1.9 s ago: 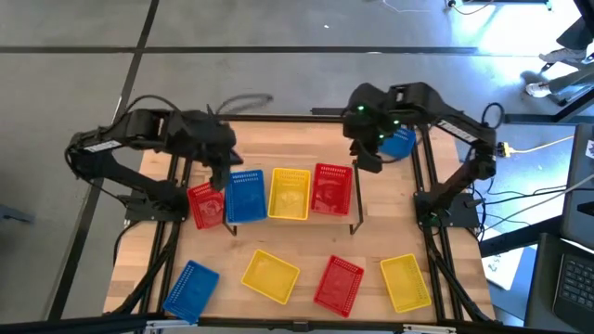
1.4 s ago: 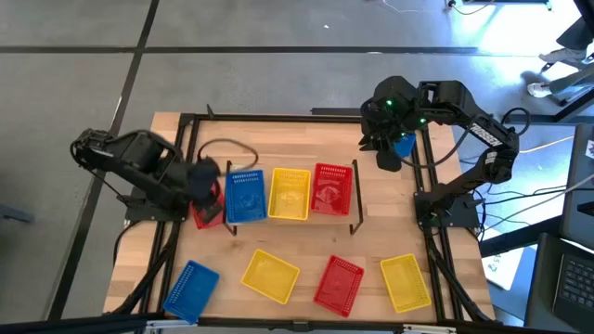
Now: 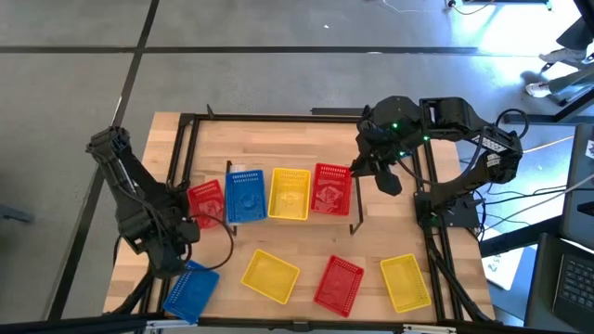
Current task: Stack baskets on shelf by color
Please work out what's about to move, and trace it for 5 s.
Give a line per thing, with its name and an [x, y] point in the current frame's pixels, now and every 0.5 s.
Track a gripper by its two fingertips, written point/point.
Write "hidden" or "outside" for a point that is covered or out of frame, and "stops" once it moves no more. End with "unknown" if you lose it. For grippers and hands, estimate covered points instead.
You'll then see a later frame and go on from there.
blue plastic basket: [191, 291] [191, 291] [191, 291] [191, 291] [191, 291] [191, 291] [191, 289] [193, 284] [200, 270] [225, 223] [240, 196]
robot's left gripper: [183, 246]/[183, 249] [187, 254]/[187, 254] [193, 251]/[193, 256] [201, 260]/[199, 265] [206, 269]/[204, 273] [207, 268]/[205, 273] [205, 273]/[204, 274] [197, 278]/[197, 278] [204, 240]/[204, 240] [224, 187]/[224, 187] [239, 171]/[239, 171]

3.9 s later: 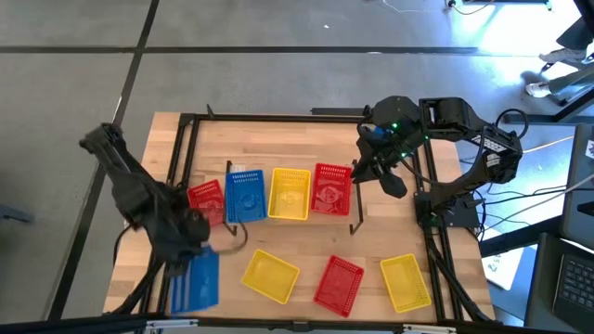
blue plastic basket: [195, 279] [220, 232] [239, 197] [242, 195] stops
robot's left gripper: [202, 255]/[202, 255] [218, 195]/[218, 195] [241, 172]/[241, 172] [243, 170]/[243, 170] [246, 168]/[246, 171] [247, 162]/[248, 166] [250, 161]/[250, 161] [251, 166]/[251, 166] stops
robot's right gripper: [353, 183]/[351, 178] [352, 181]/[350, 176] [350, 173]/[349, 169] [348, 164]/[348, 159] stops

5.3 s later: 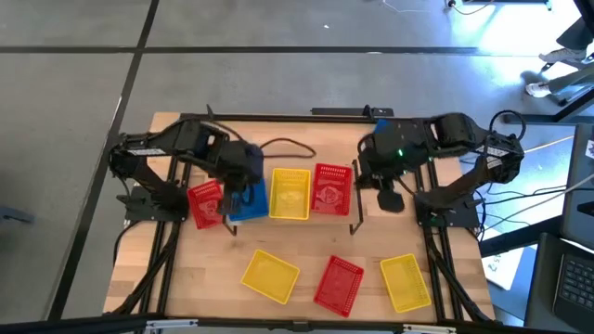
robot's left gripper: [249, 187]/[249, 187] [243, 194]/[243, 194] [237, 204]/[237, 204] [228, 207]/[228, 207] stops
robot's right gripper: [355, 190]/[354, 186] [362, 241]/[362, 240] [352, 267]/[352, 266] [353, 269]/[356, 261] [360, 282]/[365, 276] [354, 298]/[363, 298] [353, 295]/[361, 295] [351, 291]/[359, 291] [353, 288]/[354, 288] [355, 292]/[355, 292] [348, 270]/[348, 270]

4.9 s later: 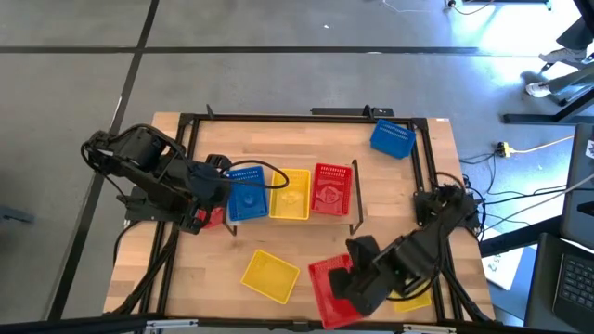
red plastic basket: [338, 291] [325, 231] [338, 179] [336, 172] [335, 177] [333, 183] [332, 187] stops
robot's left gripper: [227, 206]/[227, 206] [227, 206]/[227, 206] [227, 205]/[227, 205] [231, 196]/[231, 196] [231, 195]/[231, 195] [231, 195]/[231, 195] [231, 192]/[231, 192] [222, 205]/[222, 205] [216, 214]/[216, 214] [227, 217]/[227, 217] [230, 214]/[230, 214]
robot's right gripper: [355, 282]/[355, 282] [333, 226]/[333, 226] [351, 171]/[351, 171] [351, 169]/[351, 169] [349, 183]/[350, 184] [348, 184]/[352, 185] [348, 175]/[352, 175] [335, 222]/[336, 218] [379, 259]/[383, 257] [393, 272]/[396, 270] [389, 284]/[392, 281]

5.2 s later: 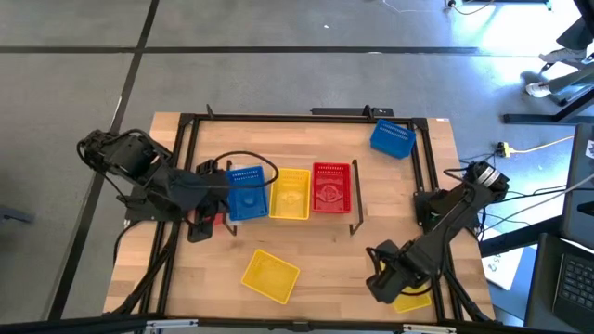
yellow plastic basket: [406, 283] [406, 283] [406, 283] [406, 284] [409, 287] [405, 285] [400, 283] [421, 273] [373, 234] [328, 186] [308, 172]
robot's left gripper: [231, 212]/[231, 212] [231, 213]/[231, 213] [231, 212]/[231, 212] [231, 212]/[231, 212] [231, 212]/[231, 212] [231, 212]/[231, 212] [231, 212]/[231, 212] [238, 214]/[238, 214] [242, 210]/[242, 210] [241, 210]/[241, 210] [245, 199]/[245, 199]
robot's right gripper: [394, 283]/[397, 281] [395, 283]/[396, 282] [390, 284]/[394, 281] [386, 283]/[392, 280] [386, 284]/[392, 281] [381, 284]/[386, 281] [382, 291]/[382, 291] [404, 286]/[404, 286] [366, 265]/[366, 265] [334, 201]/[334, 201] [314, 188]/[314, 188]

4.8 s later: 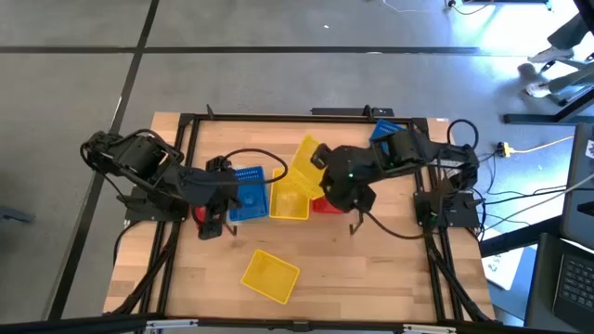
yellow plastic basket: [313, 169] [302, 177] [291, 185] stops
robot's left gripper: [242, 207]/[242, 207] [246, 196]/[246, 196] stops
robot's right gripper: [320, 186]/[320, 186] [305, 191]/[305, 191] [304, 196]/[304, 196] [303, 197]/[301, 196] [301, 192]/[298, 190] [301, 191]/[299, 190] [300, 192]/[297, 189] [304, 188]/[298, 184] [298, 180]/[296, 178] [287, 191]/[287, 191] [286, 192]/[286, 192]

